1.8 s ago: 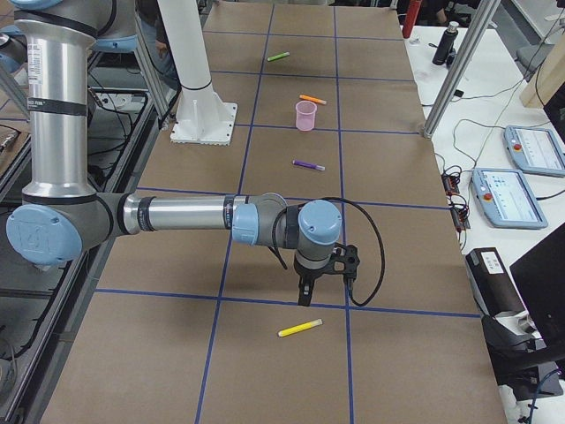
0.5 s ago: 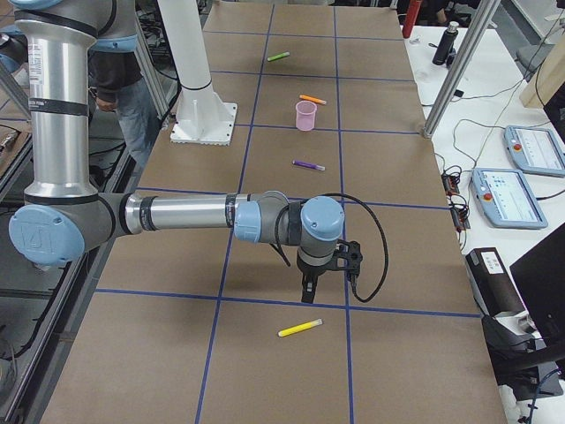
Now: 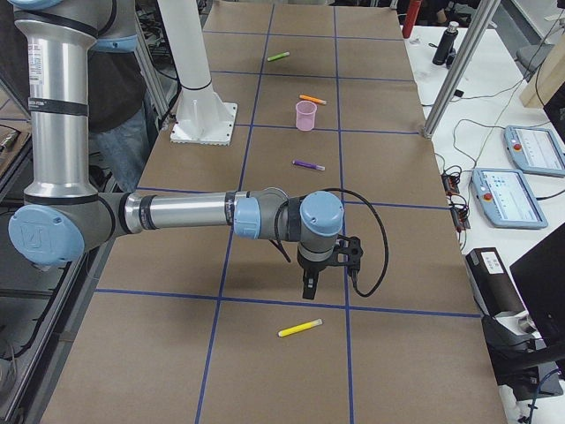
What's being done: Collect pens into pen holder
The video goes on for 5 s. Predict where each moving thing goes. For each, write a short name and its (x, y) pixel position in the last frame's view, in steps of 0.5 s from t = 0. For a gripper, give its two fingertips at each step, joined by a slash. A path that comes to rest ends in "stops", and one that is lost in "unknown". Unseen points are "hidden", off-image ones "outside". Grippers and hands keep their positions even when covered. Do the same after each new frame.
robot's left gripper: outside/(329, 3) (328, 2)/(331, 9) (310, 16)/(316, 22) (293, 33)/(300, 39) (283, 44)/(291, 52) (280, 48)/(288, 56) (280, 50)/(287, 58) (281, 52)/(287, 59) (281, 53)/(286, 59) stops
robot's right gripper: (311, 261)/(308, 292) (313, 258)/(311, 289) (314, 259)/(309, 289) (314, 258)/(309, 288) (318, 254)/(313, 284) (320, 250)/(316, 281) stops

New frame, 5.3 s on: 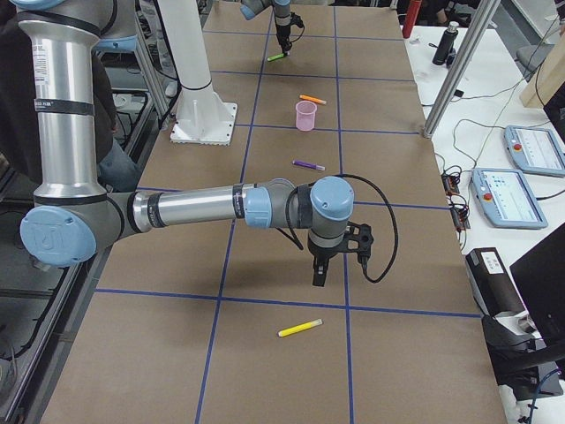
green pen: (278, 57) (288, 50) (297, 44) (309, 38) (328, 32) (337, 38) (341, 51) (343, 60) (343, 68) (341, 72) (339, 75)
robot's left gripper: (283, 57)/(285, 59) (283, 57)/(285, 59) (292, 50)/(293, 52) (319, 39)/(319, 40) (341, 30)/(341, 31) (349, 34)/(348, 36) (350, 46)/(349, 47) (350, 62)/(349, 63) (351, 65)/(350, 66) (347, 70)/(346, 71) (344, 74)/(344, 75)
robot's right gripper: (322, 249)/(318, 280) (320, 251)/(317, 282) (319, 254)/(314, 284) (317, 252)/(313, 282) (318, 248)/(316, 277) (317, 244)/(316, 273) (317, 243)/(316, 272) (321, 260)/(324, 288) (323, 278)/(328, 306) (316, 295)/(324, 323) (312, 307)/(320, 335)

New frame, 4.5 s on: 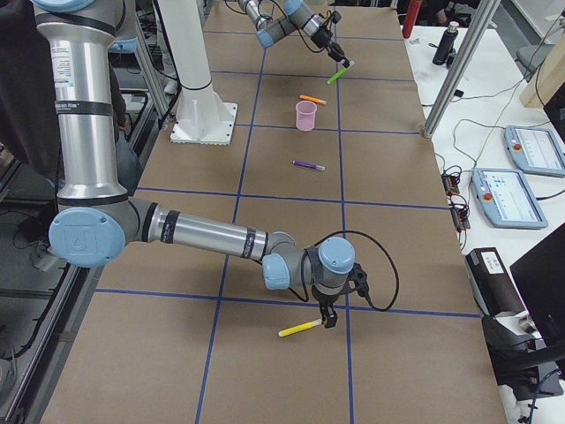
green pen: (341, 72) (339, 75) (338, 78) (337, 79) (337, 80) (338, 81) (338, 82) (335, 85) (324, 91) (314, 96) (312, 99)
yellow pen: (300, 328) (300, 328) (300, 328) (300, 328) (300, 328) (300, 328) (302, 326) (310, 319) (320, 308) (327, 300) (330, 297)
robot's left gripper: (347, 71)/(346, 72) (344, 74)/(344, 75) (344, 75)/(344, 76) (344, 76)/(344, 77) (344, 77)/(344, 78) (345, 77)/(344, 79) (345, 78)/(345, 79) (343, 81)/(342, 82) (332, 88)/(331, 89) (320, 94)/(319, 95) (314, 99)/(313, 100)
robot's right gripper: (316, 295)/(324, 323) (312, 307)/(320, 335) (311, 311)/(318, 336) (311, 311)/(318, 332) (309, 315)/(315, 333) (310, 319)/(314, 330) (310, 322)/(312, 327) (322, 312)/(323, 317) (332, 300)/(334, 305) (338, 293)/(340, 298) (344, 288)/(346, 293)

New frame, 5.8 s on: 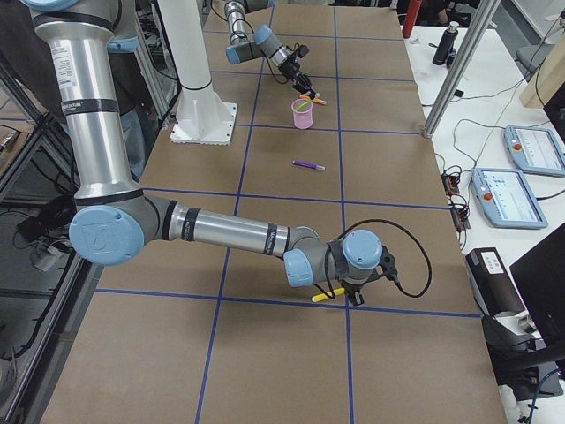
green pen: (307, 102) (310, 103) (312, 104) (307, 110) (303, 115) stops
yellow pen: (335, 292) (335, 291) (336, 290) (340, 283) (346, 269) (364, 224) (371, 192) (373, 169) (373, 155) (372, 147) (372, 147)
robot's left gripper: (314, 100)/(313, 101) (319, 100)/(318, 101) (320, 100)/(319, 102) (320, 100)/(319, 101) (319, 91)/(314, 99) (325, 81)/(320, 90) (322, 83)/(317, 92) (321, 94)/(316, 103) (320, 97)/(314, 106) (319, 100)/(315, 108) (318, 104)/(316, 108)
robot's right gripper: (346, 286)/(348, 291) (346, 285)/(348, 291) (346, 284)/(348, 289) (348, 282)/(350, 287) (358, 263)/(361, 269) (377, 219)/(380, 224) (383, 178)/(386, 183) (384, 155)/(387, 159) (384, 140)/(388, 144) (381, 136)/(384, 140) (381, 136)/(384, 140)

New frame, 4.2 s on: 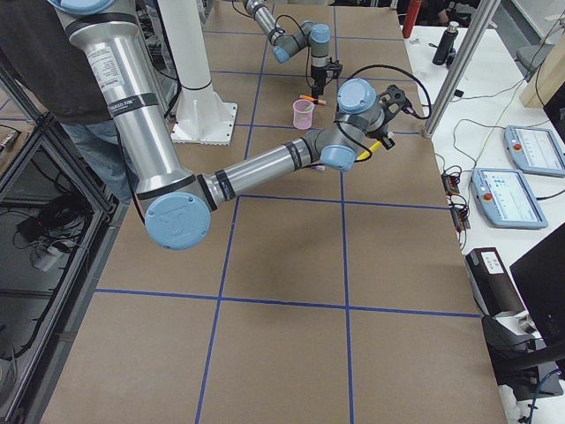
yellow pen: (373, 148) (372, 147) (372, 147) (368, 135) (363, 122) (358, 108) (345, 98) (333, 88) (324, 88) (317, 94) (312, 99)
orange pen: (313, 100) (313, 100) (313, 100) hidden hidden hidden hidden (345, 64) stops
robot's left gripper: (319, 98)/(314, 107) (319, 102)/(315, 108) (318, 105)/(316, 108) (318, 106)/(317, 107) (326, 97)/(325, 98) (340, 80)/(340, 81) (351, 70)/(350, 71) stops
robot's right gripper: (383, 137)/(386, 141) (381, 136)/(384, 139) (381, 136)/(384, 140) (382, 136)/(385, 139) (382, 120)/(385, 124) (366, 99)/(368, 102) (348, 82)/(350, 85) (335, 77)/(337, 81) (323, 78)/(325, 82) (318, 86)/(320, 89) (316, 90)/(319, 93)

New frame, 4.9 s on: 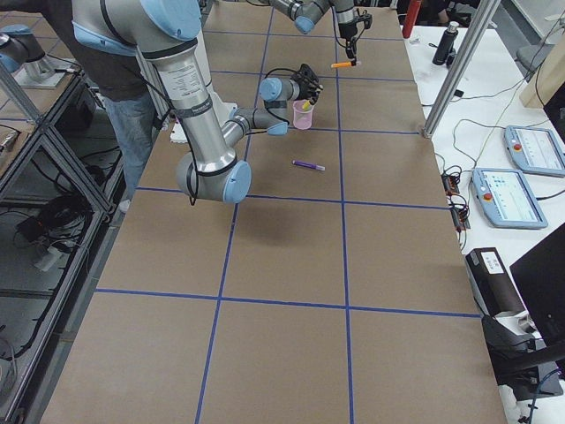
orange pen: (346, 64) (346, 65) (345, 66) (345, 66) hidden hidden hidden (317, 89) (319, 92) (318, 95) (316, 98)
robot's left gripper: (353, 68)/(352, 70) (355, 65)/(355, 67) (360, 58)/(360, 59) (353, 65)/(352, 66) (333, 74)/(333, 74) (323, 78)/(322, 78) (322, 81)/(321, 81) (324, 88)/(323, 89) (325, 91)/(324, 92) (325, 93)/(323, 94) (322, 96)/(321, 97)
robot's right gripper: (316, 90)/(319, 93) (312, 84)/(322, 96) (320, 88)/(329, 106) (331, 106)/(336, 125) (332, 124)/(330, 143) (331, 134)/(325, 151) (331, 144)/(325, 159) (324, 148)/(318, 163) (322, 150)/(317, 165) stops

